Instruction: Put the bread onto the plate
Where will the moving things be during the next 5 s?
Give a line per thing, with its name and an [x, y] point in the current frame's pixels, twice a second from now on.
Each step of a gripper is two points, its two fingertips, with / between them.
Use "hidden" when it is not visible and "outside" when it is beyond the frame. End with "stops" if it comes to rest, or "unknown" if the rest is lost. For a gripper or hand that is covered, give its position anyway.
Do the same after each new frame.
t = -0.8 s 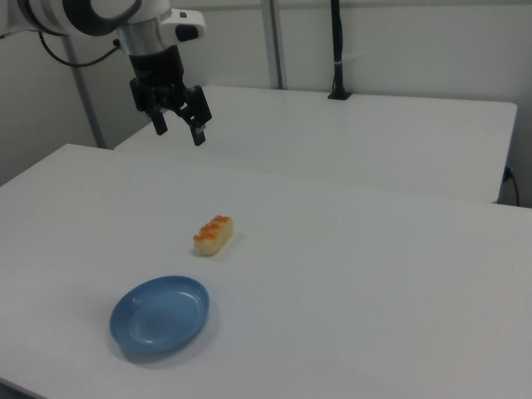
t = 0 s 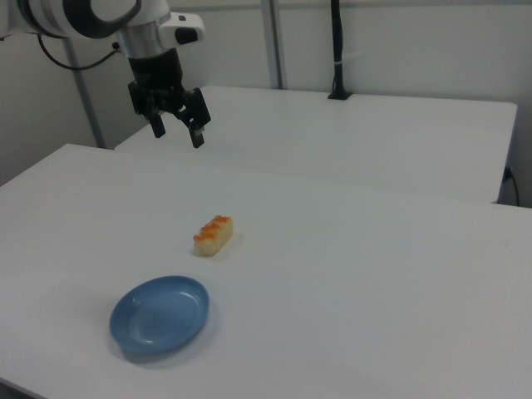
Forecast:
yellow bread with orange top: [214, 235] [214, 235] [214, 235] [214, 235] [214, 235] [214, 235] [214, 235] [214, 235] [214, 236] [214, 236] [195, 237]
gripper: [198, 145]/[163, 137] [198, 145]/[163, 137] [195, 145]/[160, 137] [194, 151]/[159, 143] [195, 153]/[158, 146] [197, 166]/[160, 159] [208, 191]/[175, 181] [219, 215]/[189, 205] [223, 230]/[195, 220] [222, 240]/[198, 233] [207, 236]/[202, 235]

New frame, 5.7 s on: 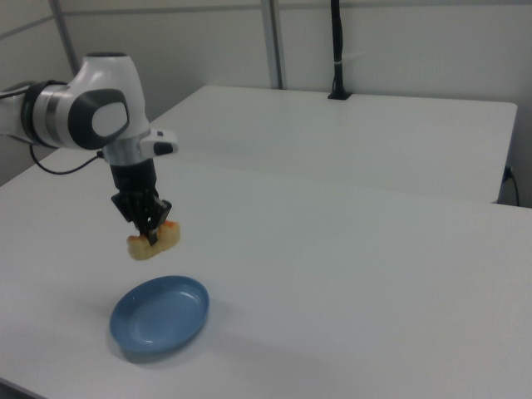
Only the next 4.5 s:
yellow bread with orange top: [154, 240] [157, 271] [161, 301] [162, 306] stops
gripper: [152, 243]/[148, 242] [142, 290]/[138, 289] [158, 306]/[154, 305] [177, 306]/[148, 300] [176, 221]/[143, 213] [192, 156]/[158, 149] [200, 153]/[163, 149] [199, 143]/[162, 136] [202, 141]/[166, 132] [202, 142]/[167, 133]

